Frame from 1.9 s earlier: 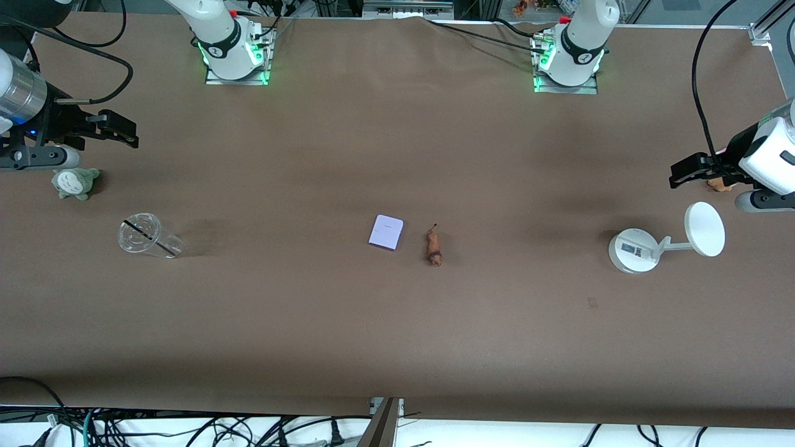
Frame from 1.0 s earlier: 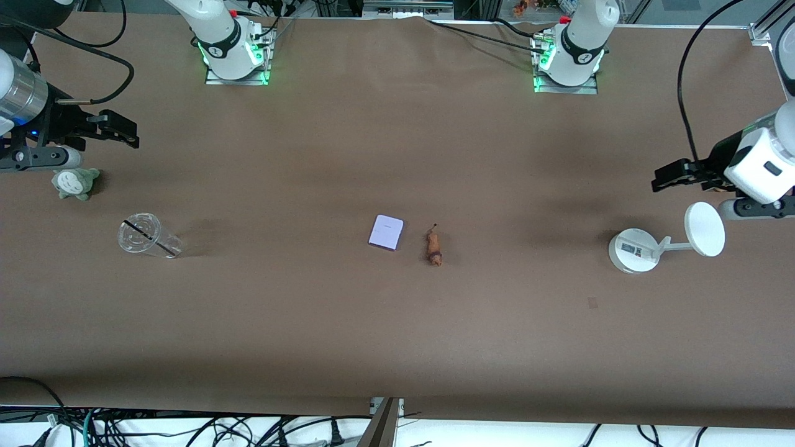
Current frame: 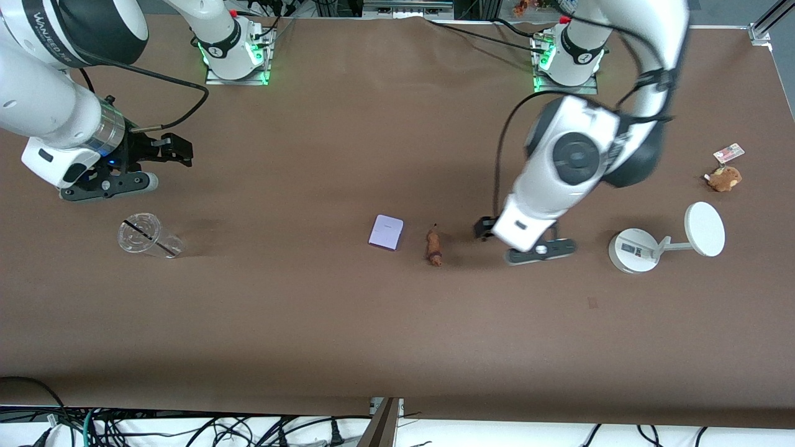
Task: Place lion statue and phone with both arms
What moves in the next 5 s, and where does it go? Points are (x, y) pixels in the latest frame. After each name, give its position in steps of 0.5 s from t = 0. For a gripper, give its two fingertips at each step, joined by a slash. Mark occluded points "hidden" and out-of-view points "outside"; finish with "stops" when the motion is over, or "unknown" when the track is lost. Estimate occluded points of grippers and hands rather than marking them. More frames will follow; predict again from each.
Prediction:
brown lion statue: (434, 246) (434, 246) (434, 246) (434, 246) (434, 246) (436, 248) hidden hidden hidden (594, 250) (590, 247)
robot's left gripper: (484, 237)/(523, 231) (427, 237)/(462, 231) (412, 234)/(445, 230) (418, 247)/(449, 242) (426, 249)/(439, 247) (436, 255)/(448, 253) (502, 265)/(515, 265) (557, 261)/(570, 260) (579, 262)/(591, 261) (586, 257)/(598, 256) (585, 251)/(597, 251)
robot's right gripper: (141, 170)/(187, 162) (141, 170)/(187, 162) (141, 170)/(186, 162) (140, 170)/(186, 162) (140, 170)/(186, 162) (140, 170)/(186, 162) (145, 169)/(191, 163) (205, 171)/(249, 168) (273, 188)/(313, 189) (313, 197)/(349, 200) (340, 213)/(375, 218)

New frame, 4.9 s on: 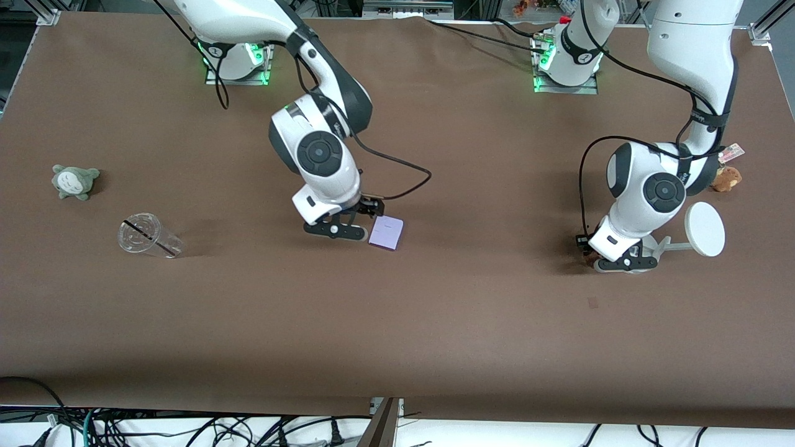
lavender folded phone: (386, 232) (386, 232) (386, 232) (386, 232) (386, 232) (386, 232) (384, 232) (364, 226) (344, 221) (300, 224) (256, 227)
robot's left gripper: (586, 252)/(598, 252) (582, 251)/(601, 250) (573, 241)/(610, 237) (611, 232)/(654, 224) (692, 200)/(738, 193) (698, 177)/(746, 172) (685, 175)/(733, 173) (688, 180)/(736, 177) stops
robot's right gripper: (335, 208)/(370, 213) (352, 226)/(386, 233) (364, 231)/(396, 238) (368, 235)/(399, 243) (367, 236)/(398, 244) (368, 238)/(398, 247) (371, 237)/(398, 246) (368, 235)/(394, 242) (326, 231)/(356, 235) (270, 231)/(303, 230) (238, 238)/(269, 234)

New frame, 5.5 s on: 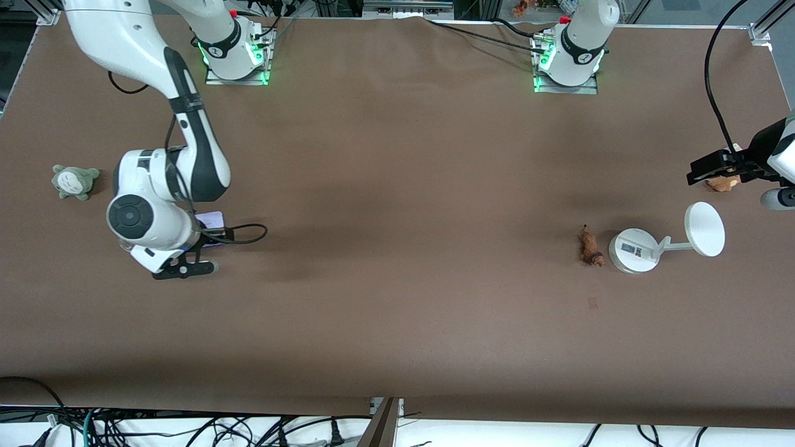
robot's right gripper: (193, 243)/(224, 240) (193, 246)/(222, 243) (198, 252)/(227, 249) (198, 253)/(229, 250) (195, 254)/(228, 251) (175, 234)/(212, 230) (133, 182)/(176, 175) (99, 149)/(147, 142) (103, 150)/(150, 142) (95, 146)/(142, 139) (70, 129)/(118, 124)

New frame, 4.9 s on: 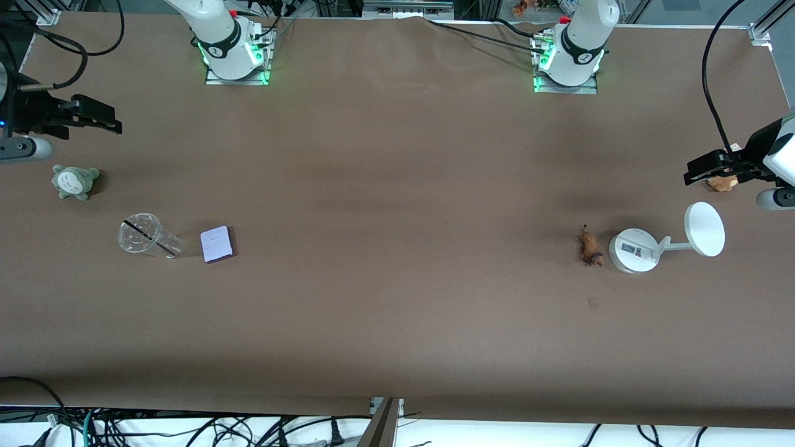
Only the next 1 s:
robot's right gripper: (71, 134)/(119, 129) (77, 123)/(126, 118) (86, 123)/(135, 118)

